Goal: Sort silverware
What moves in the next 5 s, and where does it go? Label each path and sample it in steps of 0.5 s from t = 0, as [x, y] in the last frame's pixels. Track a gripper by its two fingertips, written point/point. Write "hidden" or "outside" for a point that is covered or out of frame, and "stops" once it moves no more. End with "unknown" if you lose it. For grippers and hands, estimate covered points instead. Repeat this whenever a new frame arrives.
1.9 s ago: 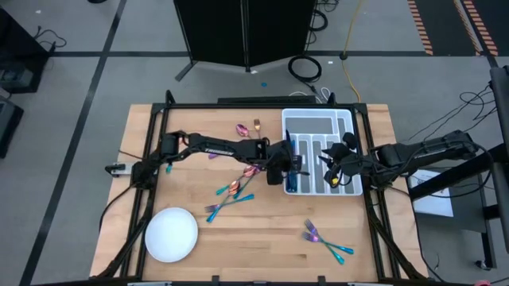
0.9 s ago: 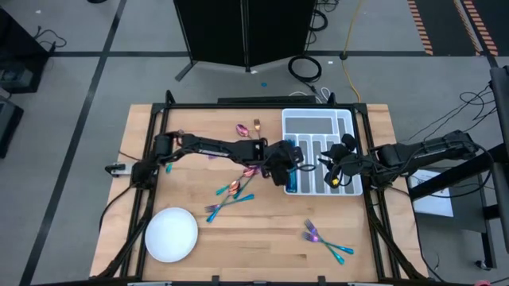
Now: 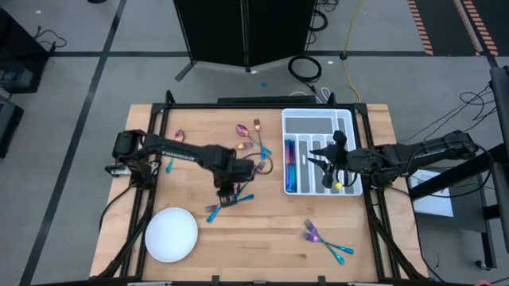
iridescent spoon: [224, 201] [224, 201] [224, 201] [224, 201] [223, 201] [227, 198] [249, 184] [287, 161] [305, 160] stops
robot's left gripper: [225, 191]/[226, 195] [226, 191]/[229, 195] [226, 192]/[230, 196] [224, 195]/[227, 198] [226, 197]/[227, 200] [234, 194]/[234, 194] [254, 183]/[255, 183] [289, 161]/[290, 161] [305, 152]/[306, 152] stops

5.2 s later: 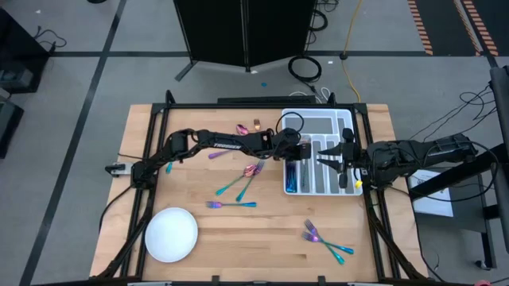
iridescent spoon: [253, 138] [253, 138] [253, 138] [253, 138] [253, 138] [253, 138] [253, 139] [251, 141] [250, 140] [251, 140] [263, 142]
robot's left gripper: [305, 155]/[307, 155] [309, 149]/[311, 149] [267, 144]/[269, 146] [221, 138]/[223, 141] [252, 132]/[252, 135] [252, 136]/[251, 139] [252, 136]/[251, 139] [244, 141]/[243, 144] [245, 141]/[244, 143] [231, 136]/[231, 136] [232, 123]/[232, 123]

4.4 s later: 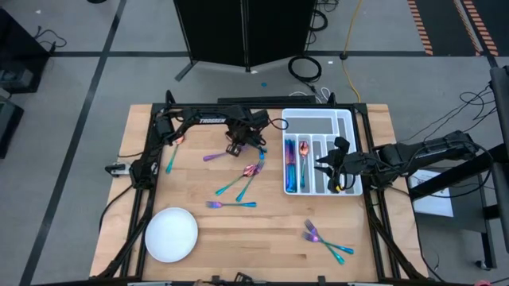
iridescent spoon: [249, 139] [261, 141] [273, 144] [287, 150] [304, 160] [305, 161] [308, 163] [311, 165] [309, 165] [305, 164] [305, 164]
robot's left gripper: [238, 139]/[238, 139] [229, 124]/[229, 124] [254, 124]/[254, 124] [291, 142]/[291, 142] [305, 155]/[305, 155] [306, 157]/[306, 157] [307, 159]/[306, 159] [307, 159]/[305, 159] [307, 159]/[306, 160] [310, 162]/[309, 163] [270, 158]/[269, 159]

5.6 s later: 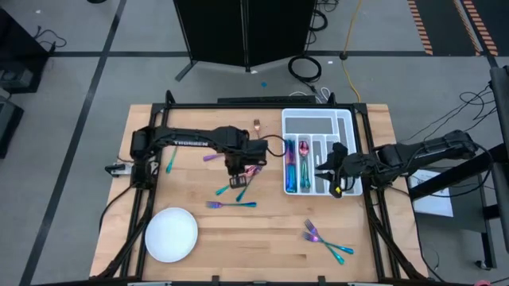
iridescent spoon: [175, 150] [175, 150] [175, 150] [175, 150] [175, 150] [175, 150] [176, 151] [203, 141] [237, 132] [282, 147] [303, 158]
robot's left gripper: [236, 169]/[236, 170] [205, 137]/[207, 139] [182, 142]/[183, 142] [174, 150]/[176, 151] [174, 147]/[180, 149] [174, 150]/[180, 152] [178, 151]/[179, 151] [193, 143]/[193, 143] [239, 130]/[239, 130] [285, 148]/[285, 148] [310, 158]/[310, 158]
robot's right gripper: [315, 175]/[316, 170] [316, 188]/[316, 183] [313, 189]/[313, 184] [313, 189]/[313, 184] [312, 189]/[313, 184] [312, 189]/[312, 184] [312, 189]/[312, 184] [312, 189]/[312, 184] [312, 189]/[312, 184] [312, 189]/[312, 184] [316, 187]/[316, 182]

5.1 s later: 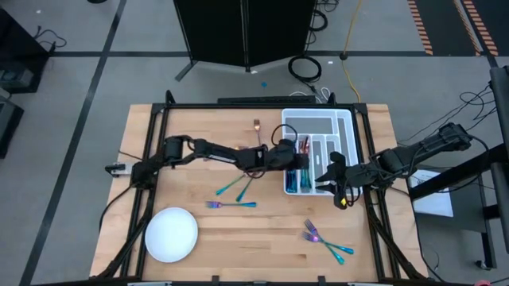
robot's left gripper: [308, 160]/[308, 160] [306, 160]/[306, 160] [306, 160]/[307, 160] [304, 158]/[308, 158] [308, 153]/[311, 155] [266, 172]/[268, 177] [231, 179]/[233, 185] [236, 172]/[238, 176] [240, 176]/[241, 180] stops
robot's right gripper: [316, 187]/[316, 182] [315, 187]/[315, 182] [315, 188]/[315, 182] [315, 188]/[315, 183] [315, 188]/[315, 183] [306, 187]/[306, 181] [276, 181]/[277, 176] [271, 171]/[273, 166] [271, 171]/[273, 166] [273, 173]/[274, 168] [275, 173]/[277, 168]

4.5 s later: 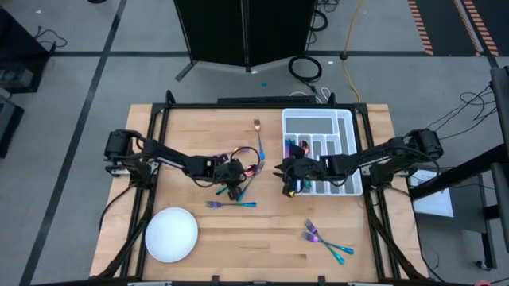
iridescent spoon: [237, 180] [243, 172] [250, 164] [263, 158] [286, 160] [305, 156] [304, 160] stops
robot's left gripper: [239, 177]/[241, 182] [241, 178]/[242, 179] [248, 162]/[248, 162] [266, 153]/[266, 153] [291, 155]/[291, 155] [308, 150]/[308, 150] [305, 155]/[305, 155] [306, 154]/[306, 154] [305, 154]/[306, 154] [305, 153]/[308, 153] [309, 147]/[312, 147]
robot's right gripper: [273, 173]/[274, 168] [275, 173]/[277, 168] [291, 170]/[293, 165] [305, 171]/[306, 167] [314, 169]/[315, 164] stops

